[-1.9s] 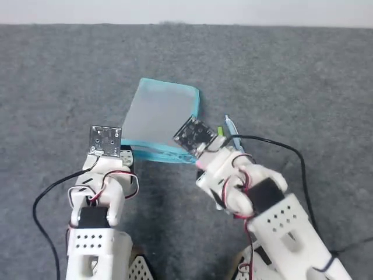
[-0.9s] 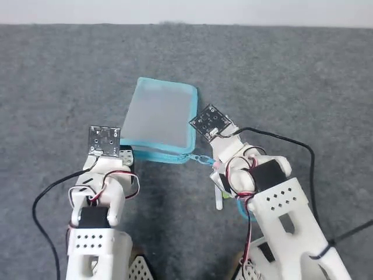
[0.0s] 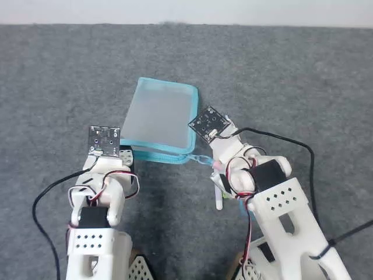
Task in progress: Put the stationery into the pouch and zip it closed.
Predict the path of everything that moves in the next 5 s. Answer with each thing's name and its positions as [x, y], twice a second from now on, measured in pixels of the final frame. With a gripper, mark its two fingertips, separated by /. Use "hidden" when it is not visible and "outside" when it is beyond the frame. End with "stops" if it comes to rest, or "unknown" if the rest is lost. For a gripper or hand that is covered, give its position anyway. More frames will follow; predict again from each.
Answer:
light blue pen: [240, 149] [240, 149] [240, 149] [240, 149] [240, 149] [240, 149] [241, 149] [242, 149] [240, 143] [213, 159] [196, 170]
pink eraser: hidden hidden [244, 183] [244, 183] [244, 184] [244, 184] [245, 188] [245, 191] [245, 191] hidden hidden
right gripper: [216, 168]/[226, 161] [239, 162]/[250, 155] [254, 157]/[267, 151] [241, 161]/[254, 154] [239, 163]/[252, 157] [239, 164]/[251, 158] [240, 166]/[250, 161] [243, 166]/[249, 163] [245, 164]/[251, 161] [231, 181]/[235, 176] [213, 187]/[218, 181]

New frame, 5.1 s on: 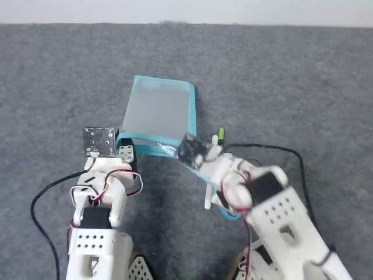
blue mesh zipper pouch: [160, 117] [162, 113] [166, 113] stops
light blue pen: [195, 170] [187, 134] [174, 124] [171, 121] [162, 115] [161, 115] [164, 114] stops
left gripper: [121, 139]/[127, 139] [133, 139]/[140, 139] [137, 139]/[143, 140] [138, 140]/[144, 140] [127, 141]/[133, 141] [126, 142]/[132, 142] [129, 142]/[135, 142] stops
right gripper: [211, 186]/[216, 180] [195, 143]/[200, 138] [178, 131]/[184, 125] [179, 139]/[187, 131] [209, 160]/[220, 152] [233, 185]/[245, 177] [236, 189]/[248, 182] [241, 193]/[251, 187] [254, 183]/[263, 178] [265, 163]/[275, 159] [252, 148]/[262, 145]

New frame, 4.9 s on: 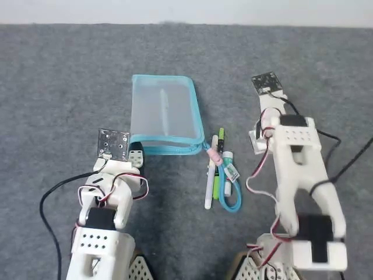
white pen: [212, 172] [212, 172] [205, 171] [200, 171] stops
green and black marker: [219, 163] [219, 163] [212, 163] [209, 163] [209, 163] [209, 163] [209, 163] [209, 163] [209, 163] [210, 165] [219, 164]
green and white glue stick: [227, 174] [227, 174] [221, 173] [217, 173] [220, 171] [235, 163] [258, 153] [253, 158] [249, 162] stops
pink eraser: hidden hidden hidden [252, 153] hidden hidden hidden hidden hidden [264, 150] [264, 150]
right gripper: [256, 146]/[267, 143] [232, 157]/[242, 153] [210, 168]/[220, 162] [202, 174]/[214, 166] [213, 173]/[226, 166] [229, 164]/[241, 159] [249, 151]/[262, 147] [224, 158]/[237, 152] [203, 167]/[215, 159] [204, 171]/[214, 166] [216, 166]/[222, 163]

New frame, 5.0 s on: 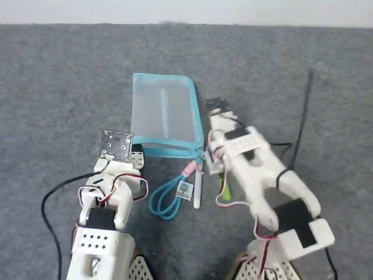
white pen: [199, 171] [199, 171] [199, 171] [199, 171] [199, 171] [200, 171] [209, 167] [241, 153] [291, 139] [310, 141] [310, 146]
green and black marker: [219, 164] [277, 142] [288, 142] hidden [291, 146] stops
right gripper: [216, 166]/[222, 163] [273, 142]/[280, 139] [284, 143]/[295, 139] [247, 148]/[259, 143] [207, 167]/[220, 159] [194, 179]/[204, 174] [206, 173]/[213, 170] [238, 156]/[245, 154] [289, 144]/[296, 142] [308, 146]/[317, 142] [314, 159]/[325, 153]

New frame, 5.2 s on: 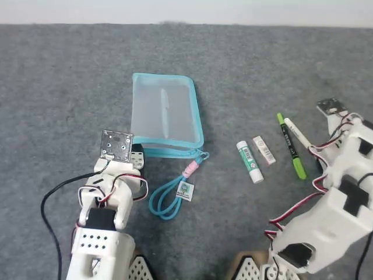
blue mesh zipper pouch: [166, 116] [166, 116] [166, 116] [166, 116] [166, 116] [166, 115] [164, 113] [160, 111] stops
light blue pen: [165, 114] [165, 114] [165, 114] [165, 114] [165, 114] [164, 113] [156, 109] [141, 107] [135, 107] stops
white pen: [310, 146] [312, 145] [286, 153] [240, 160] [217, 164] [198, 157] [184, 135] hidden [160, 103] stops
right gripper: [319, 164]/[329, 157] [316, 161]/[323, 158] [289, 161]/[294, 157] [249, 177]/[255, 172] [229, 179]/[234, 174] [211, 170]/[215, 164] [186, 141]/[191, 136] [163, 132]/[171, 126] [188, 133]/[198, 125] [259, 134]/[271, 128] [295, 150]/[308, 144]

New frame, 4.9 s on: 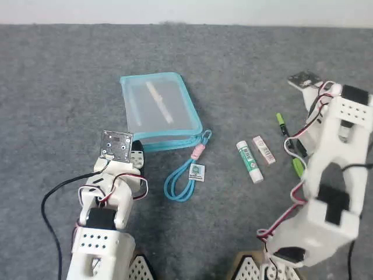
green and black marker: [291, 146] [291, 146] [290, 147] [294, 138] [256, 143] [216, 167] [213, 162] [201, 166] [194, 147] [186, 125] [177, 116]
left gripper: [132, 141]/[138, 140] [132, 141]/[138, 140] [132, 141]/[138, 140] [132, 141]/[138, 140] [132, 141]/[138, 140] [132, 141]/[138, 140] [132, 140]/[137, 139] [132, 140]/[138, 140] [135, 141]/[140, 141] stops
right gripper: [295, 148]/[308, 142] [292, 155]/[304, 149] [291, 157]/[299, 152] [294, 149]/[302, 145] [260, 155]/[267, 151] [221, 177]/[226, 172] [214, 169]/[220, 163] [201, 171]/[207, 166] [196, 154]/[201, 148] [186, 130]/[191, 124] [174, 119]/[180, 113]

